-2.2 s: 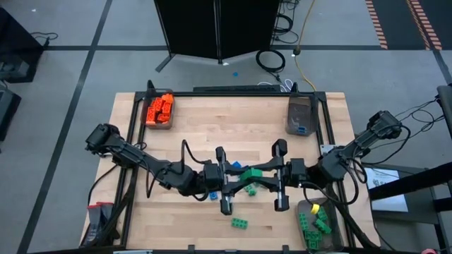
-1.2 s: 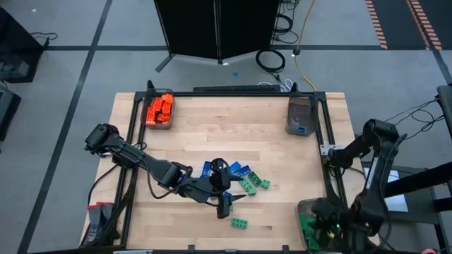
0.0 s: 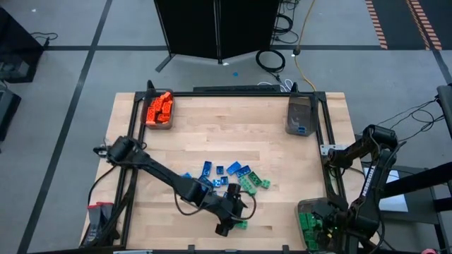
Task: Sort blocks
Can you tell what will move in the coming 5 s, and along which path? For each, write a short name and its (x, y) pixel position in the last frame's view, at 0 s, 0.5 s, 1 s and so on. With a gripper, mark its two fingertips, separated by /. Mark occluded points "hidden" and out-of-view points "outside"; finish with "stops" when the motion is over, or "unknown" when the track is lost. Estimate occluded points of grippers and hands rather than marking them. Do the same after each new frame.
green rectangular brick: (239, 223) (239, 223) (239, 223) (239, 223) (239, 225) (245, 207) (250, 194) (249, 183) (247, 175) stops
robot's left gripper: (247, 208)/(244, 222) (249, 217)/(247, 230) (246, 216)/(244, 229) (239, 217)/(237, 229) (235, 220)/(234, 227) (247, 203)/(247, 211) (251, 187)/(253, 195) (249, 175)/(252, 182) (247, 170)/(250, 177) stops
robot's right gripper: (314, 227)/(321, 214) (313, 228)/(321, 215) (312, 229)/(320, 216) (312, 229)/(320, 217) (311, 229)/(319, 216) (285, 216)/(290, 203) (268, 193)/(277, 176) (255, 185)/(265, 166) (251, 178)/(262, 163) (246, 181)/(256, 167) (248, 177)/(253, 170)

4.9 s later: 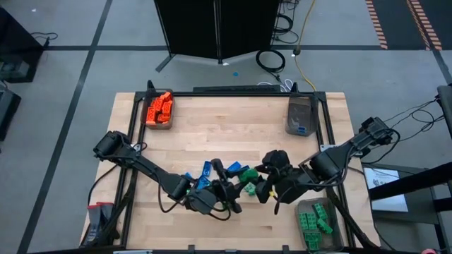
green rectangular brick: (248, 175) (248, 174) (268, 177) hidden (321, 216) (318, 225) (316, 226) (316, 226) hidden hidden hidden
green brick: (226, 207) (226, 207) hidden hidden hidden hidden hidden hidden hidden hidden (251, 194)
robot's left gripper: (248, 170)/(251, 177) (249, 170)/(252, 177) (242, 169)/(248, 186) (234, 178)/(238, 194) (240, 182)/(242, 198) (234, 194)/(233, 210) (232, 203)/(231, 218) (229, 198)/(231, 212) (226, 203)/(227, 209) (240, 194)/(242, 201) (251, 189)/(251, 196)
robot's right gripper: (247, 178)/(254, 169) (249, 174)/(252, 171) (261, 173)/(263, 170) (324, 215)/(327, 211) (323, 230)/(329, 222) (323, 232)/(333, 219) (321, 231)/(331, 219) (321, 232)/(331, 220) (317, 230)/(326, 218) (286, 212)/(296, 204) (266, 198)/(276, 193)

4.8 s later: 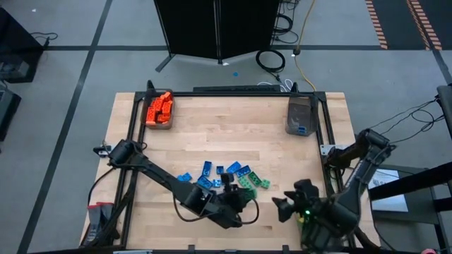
green brick: (250, 194) (252, 195) (254, 194) (255, 193) (256, 191) hidden hidden (314, 215) stops
robot's left gripper: (249, 190)/(251, 197) (252, 190)/(253, 197) (256, 189)/(257, 196) (256, 188)/(257, 195) (248, 183)/(250, 198) (228, 183)/(230, 197) (242, 186)/(244, 201) (249, 180)/(250, 195) (252, 187)/(248, 201) (251, 181)/(247, 193) (245, 177)/(239, 188)
robot's right gripper: (274, 198)/(285, 192) (256, 199)/(266, 193) (253, 198)/(263, 191) (254, 192)/(257, 190) (255, 191)/(258, 188) (301, 197)/(304, 194) (330, 219)/(333, 217) (323, 226)/(332, 219) stops

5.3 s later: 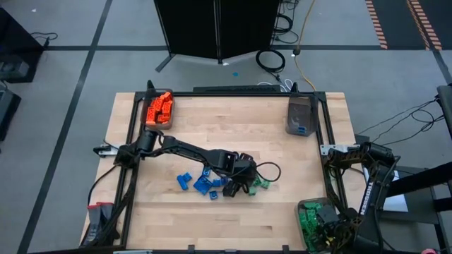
green rectangular brick: hidden hidden (250, 181) hidden hidden hidden (253, 170) (254, 171) (256, 171) (256, 174) (255, 177)
robot's left gripper: (248, 174)/(242, 185) (250, 165)/(244, 176) (251, 170)/(245, 181) (249, 174)/(243, 185) (242, 178)/(238, 186) (240, 176)/(238, 182) (246, 163)/(247, 170) (253, 167)/(253, 175) (255, 168)/(255, 177) (255, 171)/(254, 180) (254, 172)/(254, 181)
robot's right gripper: (320, 228)/(333, 221) (320, 228)/(332, 221) (320, 229)/(332, 222) (319, 229)/(331, 222) (318, 228)/(330, 221) (301, 221)/(312, 213) (271, 201)/(279, 188) (271, 175)/(282, 160) (265, 195)/(271, 171) (257, 188)/(260, 165) (257, 183)/(257, 170)

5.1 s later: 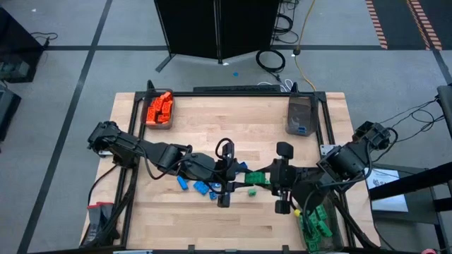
green rectangular brick: (255, 178) (256, 178) hidden (331, 222) (330, 224) (325, 228) hidden hidden hidden hidden hidden
robot's left gripper: (254, 173)/(254, 182) (252, 169)/(251, 185) (222, 152)/(223, 170) (202, 152)/(205, 168) (201, 156)/(205, 171) (201, 155)/(205, 170) (204, 150)/(209, 165) (240, 172)/(244, 186) (249, 179)/(253, 191) (248, 182)/(251, 195) (247, 183)/(251, 195)
robot's right gripper: (257, 181)/(258, 173) (258, 180)/(258, 172) (289, 193)/(289, 185) (327, 220)/(329, 214) (333, 223)/(336, 217) (332, 227)/(340, 213) (296, 209)/(303, 195) (291, 206)/(297, 192) (294, 209)/(300, 195) stops

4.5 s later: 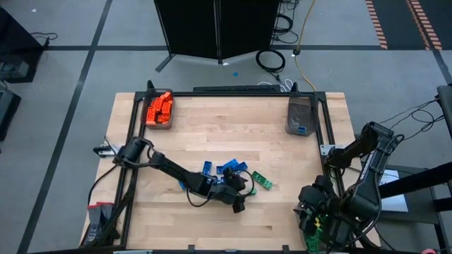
small green brick: (252, 192) (252, 192) (252, 191) (252, 190) (253, 186) (252, 178) (252, 175) (253, 182) (254, 191) stops
robot's left gripper: (248, 182)/(251, 195) (247, 183)/(251, 195) (251, 184)/(254, 194) (250, 184)/(254, 194) (248, 185)/(252, 194) (247, 174)/(252, 182) (248, 173)/(251, 178) (249, 183)/(252, 188) (252, 189)/(254, 195) (251, 193)/(252, 199) (251, 192)/(252, 199)
robot's right gripper: (294, 208)/(301, 194) (295, 208)/(301, 194) (294, 207)/(301, 193) (294, 207)/(301, 193) (294, 207)/(301, 193) (289, 205)/(296, 191) (288, 206)/(295, 193) (285, 206)/(292, 192) (273, 203)/(277, 187) (261, 197)/(262, 181) (259, 200)/(258, 185)

